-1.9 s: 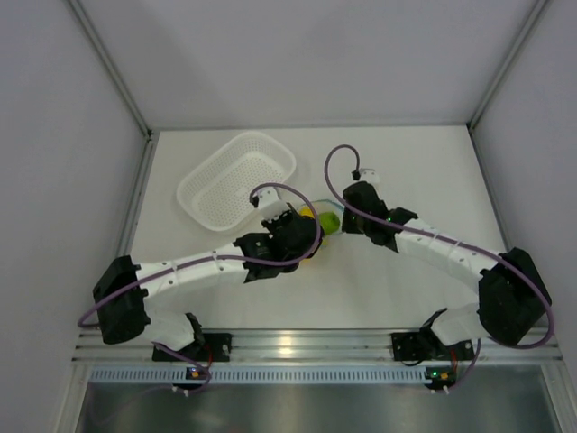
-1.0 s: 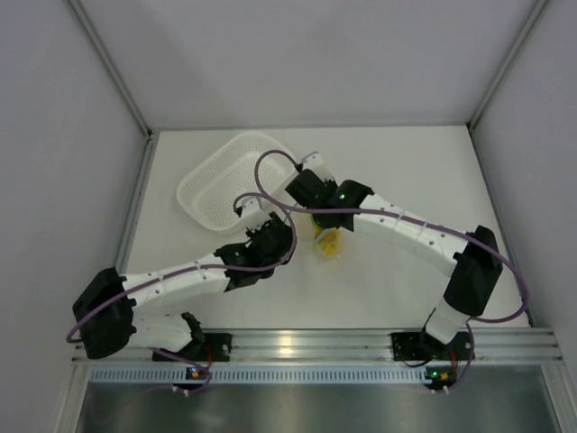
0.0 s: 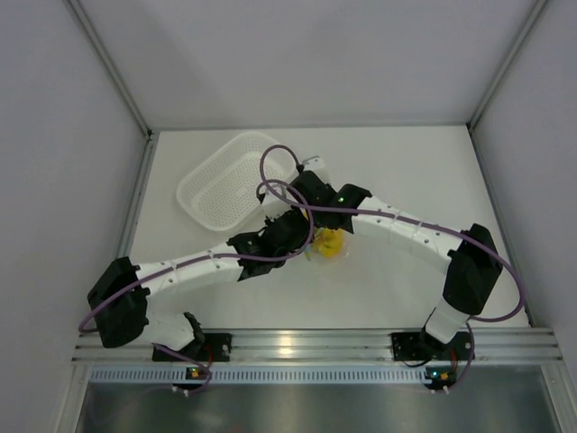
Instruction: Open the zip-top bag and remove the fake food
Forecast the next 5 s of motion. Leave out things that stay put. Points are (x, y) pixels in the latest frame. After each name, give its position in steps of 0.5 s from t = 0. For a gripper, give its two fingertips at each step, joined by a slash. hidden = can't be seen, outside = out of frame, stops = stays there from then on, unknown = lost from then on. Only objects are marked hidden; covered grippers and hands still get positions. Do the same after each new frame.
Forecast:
yellow fake mango: (312, 221) hidden hidden hidden hidden hidden (323, 225) stops
robot's left gripper: (300, 229)/(311, 225) (292, 237)/(308, 231) (289, 239)/(306, 232) (288, 242)/(310, 231) (292, 240)/(311, 231) (289, 231)/(309, 223) (279, 226)/(300, 220) (234, 197)/(254, 187) (216, 185)/(236, 174) (216, 181)/(241, 167) (262, 198)/(276, 194)
robot's right gripper: (320, 214)/(321, 214) (318, 217)/(319, 217) (317, 223)/(318, 223) (319, 227)/(319, 227) (322, 224)/(322, 224) (318, 221)/(319, 221) (326, 213)/(327, 213) (327, 211)/(327, 211) (321, 215)/(321, 214) stops

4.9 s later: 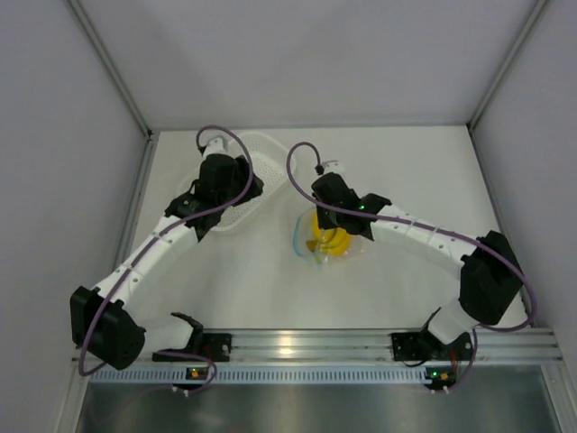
clear zip-top bag: (328, 234) (329, 235) (326, 236) (330, 240) (330, 247) (302, 259) (293, 266) (305, 266) (310, 268) (313, 263) (316, 262)
yellow fake mango: (325, 225) (325, 225) (321, 227) (325, 230) hidden (303, 249) (291, 257) (307, 259) (312, 261) (316, 257) (319, 255)
yellow fake banana bunch: (331, 238) (333, 240) (326, 243) (332, 247) (334, 254) (304, 265) (294, 275) (305, 274) (309, 275) (313, 271) (315, 271)
robot's left gripper: (245, 190)/(262, 183) (295, 221)/(304, 219) (309, 234)/(316, 232) (302, 240)/(323, 235) (301, 245)/(322, 241) (265, 245)/(288, 240) (271, 256)/(280, 255) (287, 254)/(302, 254) (289, 252)/(307, 253) (289, 253)/(314, 256) (290, 262)/(311, 265)
robot's right gripper: (322, 217)/(322, 217) (325, 217)/(325, 217) (320, 218)/(320, 218) (317, 228)/(318, 228) (314, 237)/(314, 237) (280, 242)/(281, 241) (293, 239)/(293, 239) (316, 243)/(316, 243) (320, 246)/(320, 245) (326, 237)/(327, 237) (328, 239)/(329, 239)

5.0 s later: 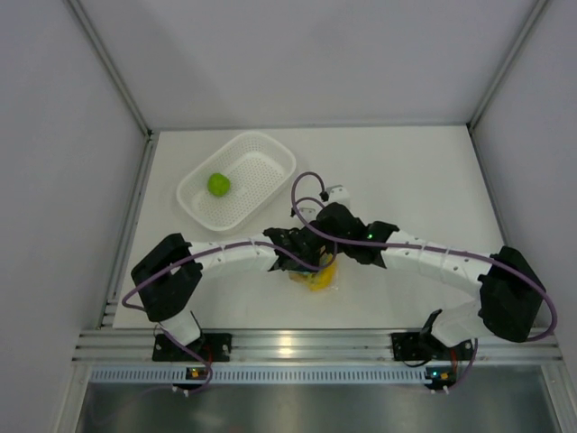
clear zip-top bag: (316, 262) (312, 259) (311, 249) (315, 239) (316, 232) (319, 231) (319, 231) (317, 232) (321, 232) (324, 234) (328, 236)
yellow fake mango: (319, 255) (314, 252) (308, 234) (307, 231) (263, 198) hidden (241, 192) hidden (246, 187) stops
yellow fake banana bunch: (315, 271) (309, 268) (310, 259) (319, 245) (318, 234) (322, 232) (322, 232) (323, 234) (324, 234) (325, 236) (328, 241)
robot's left gripper: (291, 262)/(311, 265) (289, 254)/(309, 256) (293, 242)/(313, 246) (294, 238)/(313, 246) (254, 214)/(276, 212) (221, 193)/(241, 187) (224, 188)/(252, 181) (258, 184)/(278, 182) (302, 221)/(311, 226) (317, 242)/(324, 250) (314, 239)/(328, 256)
robot's right gripper: (328, 239)/(329, 239) (326, 235)/(327, 235) (316, 221)/(316, 221) (323, 211)/(324, 210) (334, 206)/(334, 205) (333, 207)/(334, 207) (331, 209)/(331, 209) (328, 210)/(329, 210) (328, 210)/(328, 210) (323, 214)/(323, 214) (321, 216)/(322, 216)

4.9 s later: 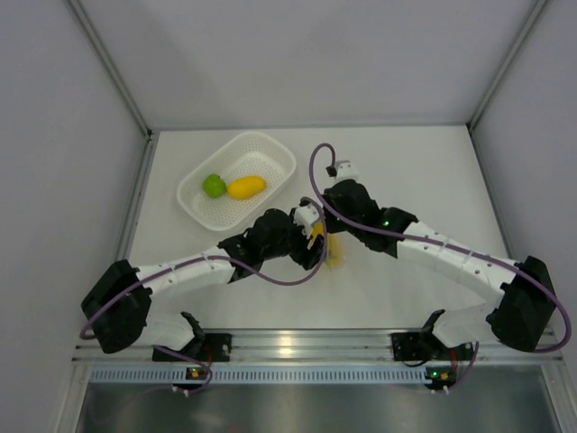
clear zip-top bag: (326, 236) (337, 237) (343, 239) (341, 239) (343, 235) (343, 232) (349, 236) (360, 211) (376, 199) (374, 201) (374, 208)
yellow fake mango: (246, 187) (246, 187) (246, 187) (246, 187) (246, 187) (246, 187) (246, 187) (246, 187) hidden (257, 180) (258, 180)
yellow fake banana bunch: (326, 241) (338, 244) (344, 245) (339, 242) (335, 237) (334, 237) (341, 249) (320, 222) (266, 182) (233, 200) (228, 208)
robot's left gripper: (313, 237)/(327, 254) (324, 246)/(337, 265) (338, 254)/(342, 260) (336, 251)/(337, 252) (334, 246)/(335, 247) (334, 245)/(335, 246) (337, 256)/(337, 257) (330, 246)/(331, 247) (267, 175)/(269, 175) (235, 185)/(236, 184) (234, 193)/(256, 180)
robot's right gripper: (321, 216)/(322, 215) (329, 218)/(330, 218) (335, 222)/(335, 221) (328, 224)/(329, 223) (335, 218)/(336, 218) (338, 214)/(339, 214) (321, 222)/(321, 221) (349, 195)/(350, 195) (386, 183)/(387, 183) (383, 186)/(384, 186) (379, 194)/(379, 194)

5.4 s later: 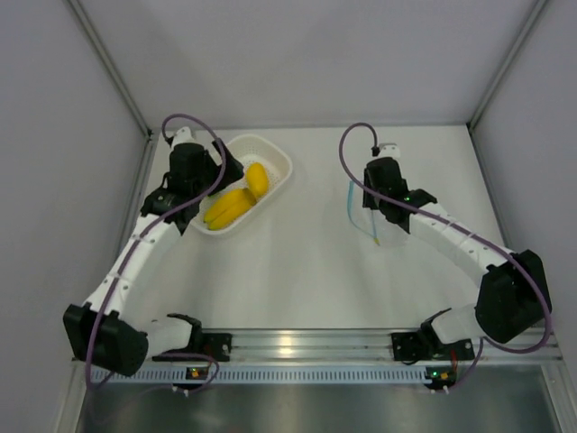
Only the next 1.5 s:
clear zip-top bag: (377, 215) (366, 222) stops
robot's left gripper: (213, 181)/(240, 166) (184, 208)/(216, 198) (171, 231)/(205, 225) (169, 234)/(203, 228)
robot's right gripper: (368, 196)/(378, 195) (361, 179)/(395, 179) (401, 204)/(439, 204) (412, 221)/(451, 223)

